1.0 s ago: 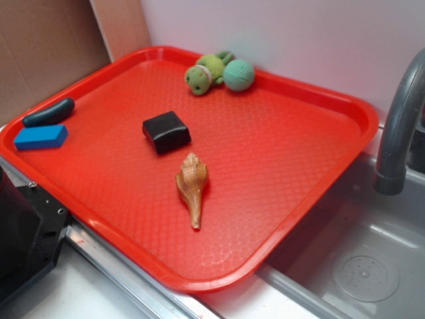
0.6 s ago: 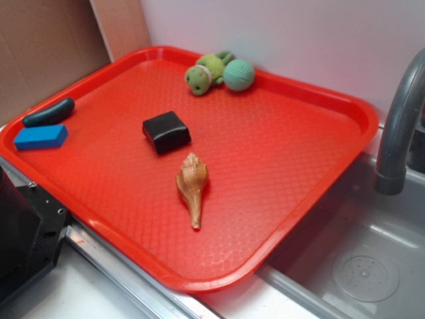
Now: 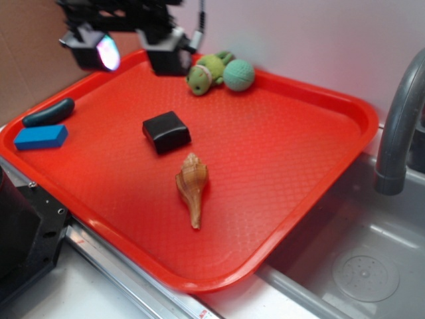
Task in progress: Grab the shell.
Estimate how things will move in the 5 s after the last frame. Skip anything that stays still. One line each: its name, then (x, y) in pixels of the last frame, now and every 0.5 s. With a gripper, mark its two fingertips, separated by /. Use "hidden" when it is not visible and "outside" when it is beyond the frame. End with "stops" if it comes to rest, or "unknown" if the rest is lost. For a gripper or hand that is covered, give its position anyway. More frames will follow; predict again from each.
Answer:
robot gripper: (110, 64)/(153, 67) (143, 116)/(183, 119) (176, 154)/(212, 152) (176, 158)/(213, 158) (176, 162)/(215, 165) (180, 166)/(219, 170) (187, 170)/(226, 173) (220, 147)/(235, 149) (222, 136)/(244, 138) (210, 134)/(248, 137) (201, 138)/(244, 142)

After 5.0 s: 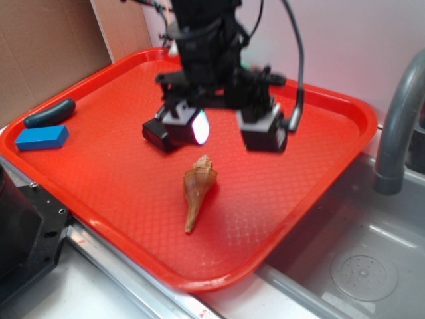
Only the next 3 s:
brown spiral seashell: (199, 187) (199, 187) (199, 187) (203, 187) (209, 183) (227, 87) (230, 42)
robot gripper: (201, 138)/(244, 142) (179, 168)/(221, 173) (167, 173)/(207, 179) (181, 179)/(213, 186) (194, 181)/(221, 187) (214, 84)/(240, 89) (223, 33)/(242, 40)

